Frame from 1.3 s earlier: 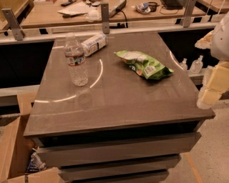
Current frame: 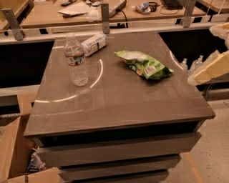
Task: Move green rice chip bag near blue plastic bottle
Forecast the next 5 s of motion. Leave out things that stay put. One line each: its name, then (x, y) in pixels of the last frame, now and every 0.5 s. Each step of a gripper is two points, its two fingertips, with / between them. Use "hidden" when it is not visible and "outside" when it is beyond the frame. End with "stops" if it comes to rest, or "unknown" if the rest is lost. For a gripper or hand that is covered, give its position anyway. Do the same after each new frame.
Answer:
green rice chip bag: (144, 65) (144, 65) (144, 65) (144, 65) (144, 65) (143, 63) (143, 60) (145, 57) (148, 50) (141, 40) (133, 36)
robot gripper: (190, 82)/(211, 30) (181, 78)/(201, 32) (171, 73)/(191, 34) (163, 74)/(179, 39) (156, 76)/(167, 45) (149, 75)/(156, 54) (148, 71)/(151, 57) (149, 64)/(151, 57) (150, 51)/(152, 47) (143, 37)/(145, 33) (135, 31)/(137, 28)

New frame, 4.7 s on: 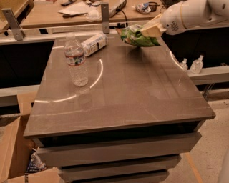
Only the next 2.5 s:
green rice chip bag: (138, 36) (131, 36) (127, 40) (124, 45) (121, 51) (121, 51)
robot gripper: (141, 32)/(143, 28) (132, 31)/(134, 27) (127, 33)/(130, 27) (125, 36)/(128, 26) (122, 40)/(127, 26) (122, 44)/(134, 17)

